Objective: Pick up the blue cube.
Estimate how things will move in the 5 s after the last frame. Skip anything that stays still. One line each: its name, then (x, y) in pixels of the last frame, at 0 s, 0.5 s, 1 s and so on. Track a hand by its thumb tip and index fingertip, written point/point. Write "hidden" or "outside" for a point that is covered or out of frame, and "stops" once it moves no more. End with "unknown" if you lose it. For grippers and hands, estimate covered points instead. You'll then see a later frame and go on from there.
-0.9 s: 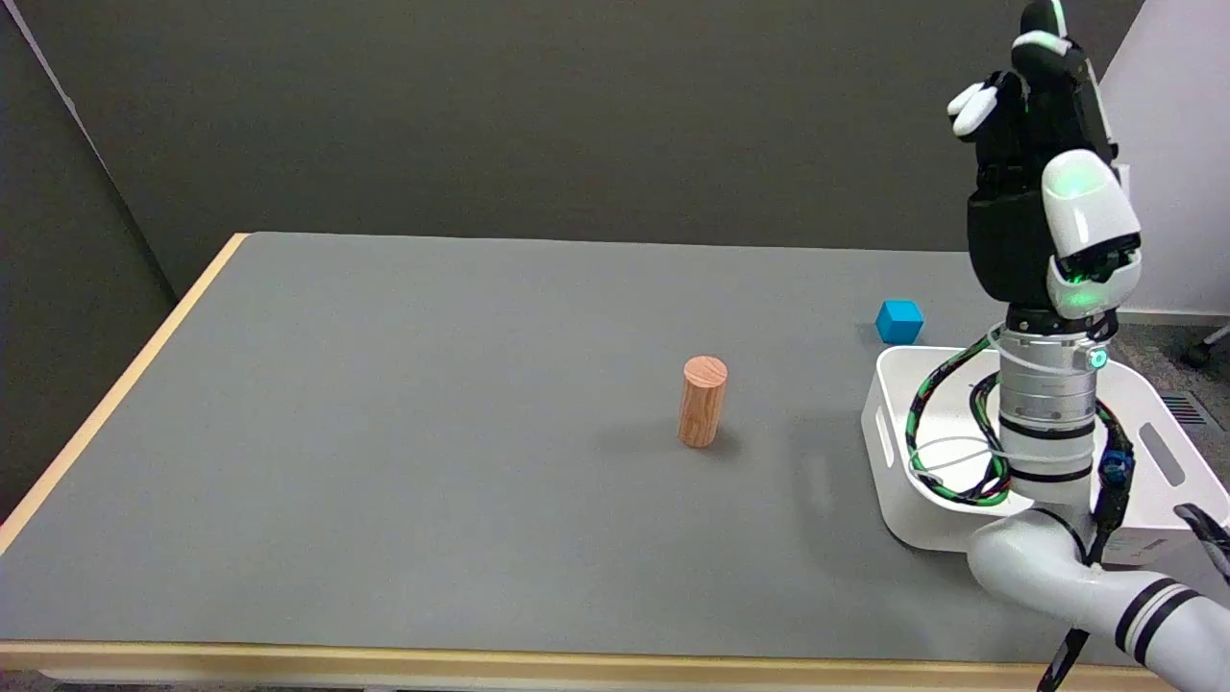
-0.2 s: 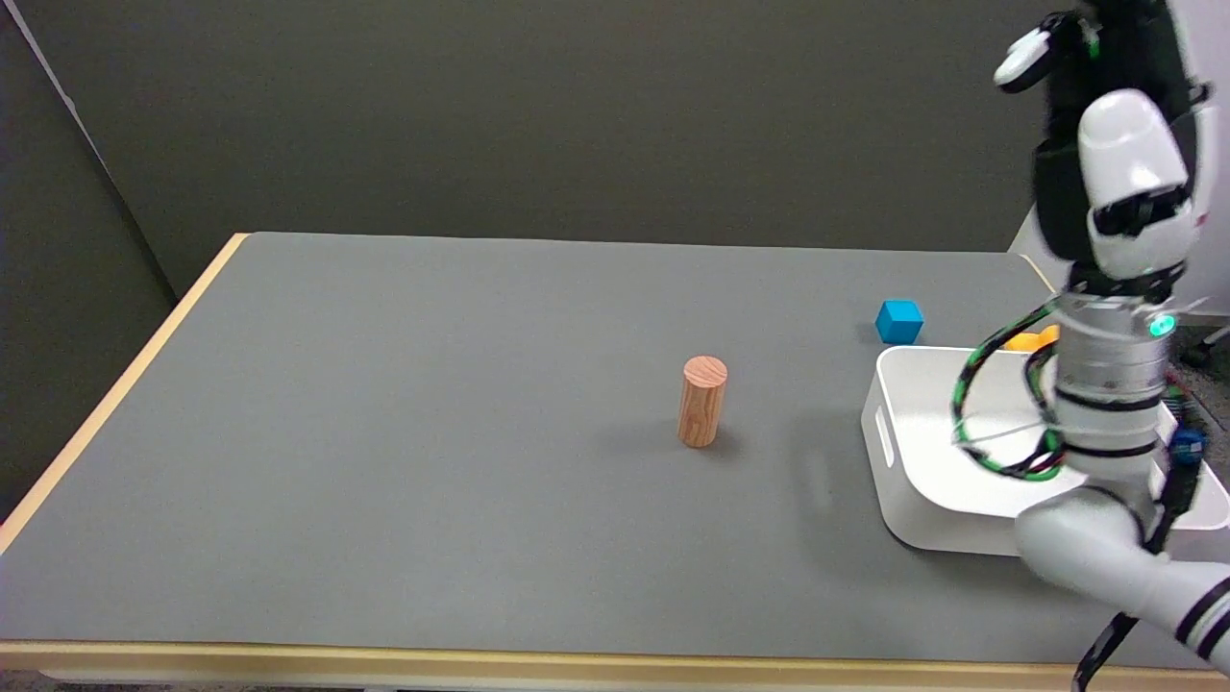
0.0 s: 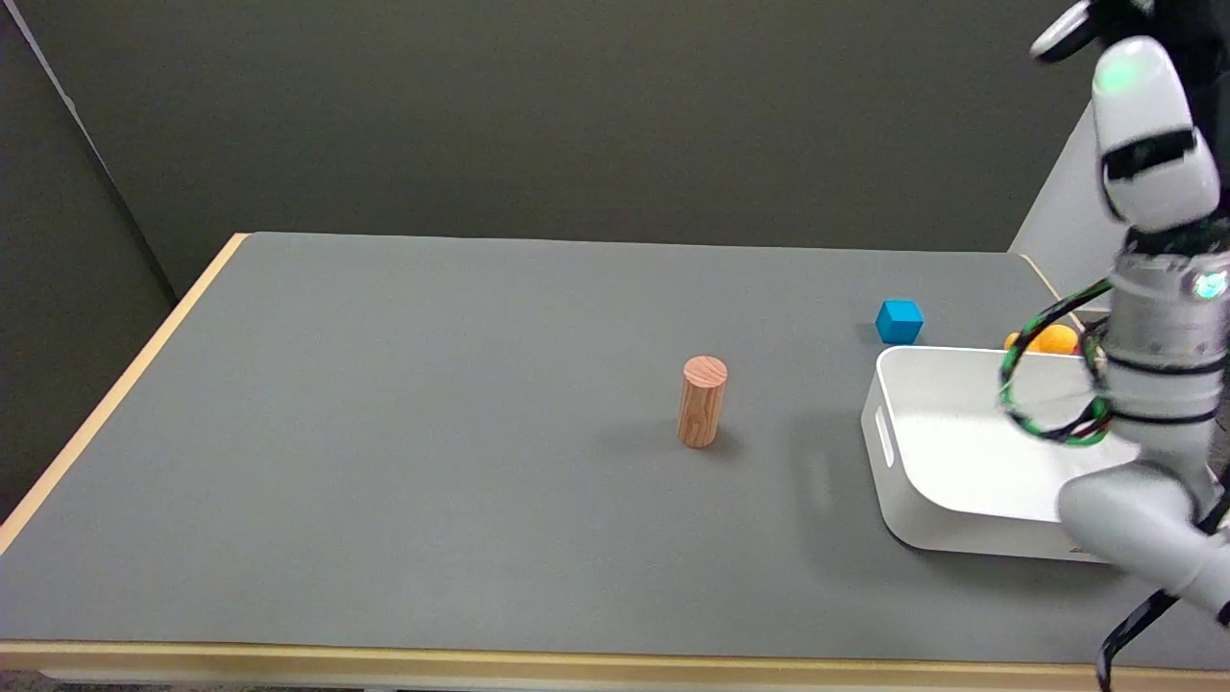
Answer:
five-fingered robot hand: outside outside outside outside (953, 93)/(957, 53) (938, 171)/(940, 133) (923, 228)/(923, 188) (916, 272)/(913, 231) (909, 301)/(906, 257) (902, 317)/(902, 262) (895, 327)/(897, 267)

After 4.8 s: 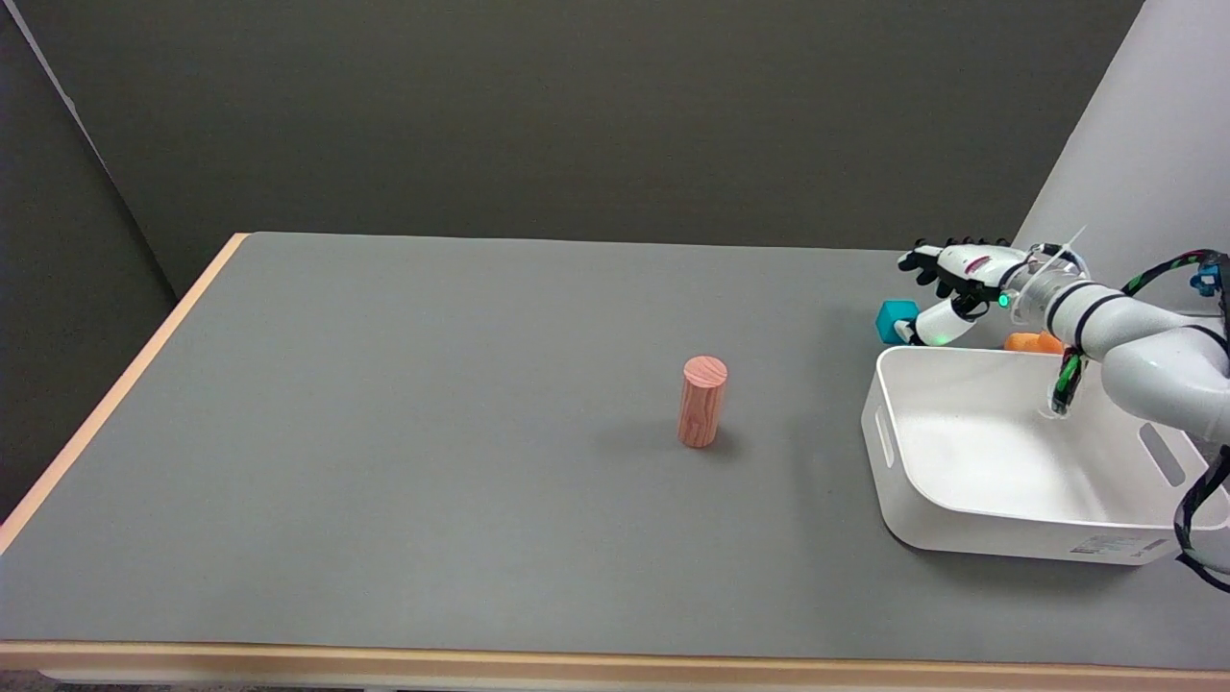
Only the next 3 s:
five-fingered robot hand: (898, 327)/(899, 265) (892, 327)/(894, 269) (886, 327)/(888, 273) (891, 334)/(887, 291) (889, 339)/(889, 303) (877, 333)/(888, 295) (873, 323)/(884, 283)

